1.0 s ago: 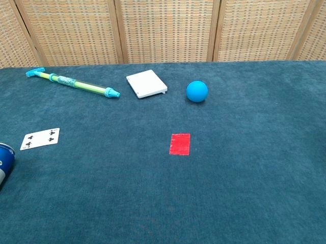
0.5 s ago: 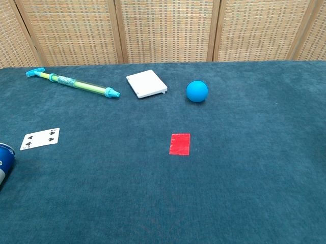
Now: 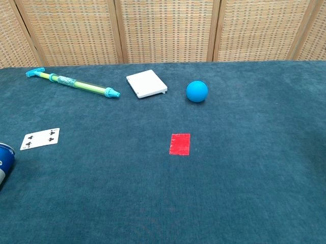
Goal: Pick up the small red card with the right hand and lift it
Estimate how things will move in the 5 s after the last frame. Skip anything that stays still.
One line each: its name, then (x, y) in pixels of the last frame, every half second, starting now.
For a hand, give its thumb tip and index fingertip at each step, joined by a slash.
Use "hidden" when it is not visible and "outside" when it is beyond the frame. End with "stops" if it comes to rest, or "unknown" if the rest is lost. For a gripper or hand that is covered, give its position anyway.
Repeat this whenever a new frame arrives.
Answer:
small red card: (180, 144) (180, 144) (180, 144) (180, 144) (180, 144) (180, 144) (180, 144) (180, 142) (181, 137) (180, 144) (180, 144)
right hand: outside (252, 104)/(238, 41) (202, 123)/(194, 64) (175, 134)/(171, 77) (168, 149)/(161, 95) (168, 155)/(159, 102) (174, 156)/(167, 106) (176, 149)/(169, 107) (181, 129)/(170, 100) (182, 128)/(170, 100) (174, 154)/(165, 108)

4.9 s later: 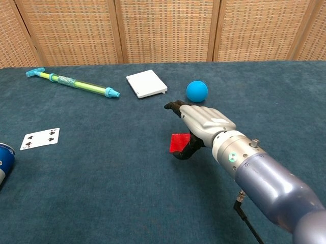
small red card: (180, 144) (180, 144) (180, 142) (181, 141) (181, 141) (181, 141) (181, 140) (180, 132) (182, 121) (187, 101) (213, 88)
right hand: (174, 154)/(165, 107) (175, 158)/(167, 113) (179, 150)/(172, 113) (180, 149)/(176, 131) (181, 148)/(180, 141) (180, 148)/(181, 143) (180, 145)/(181, 139) (178, 132)/(178, 127) (183, 113)/(183, 108) (192, 94)/(193, 88) (223, 80)/(224, 74)

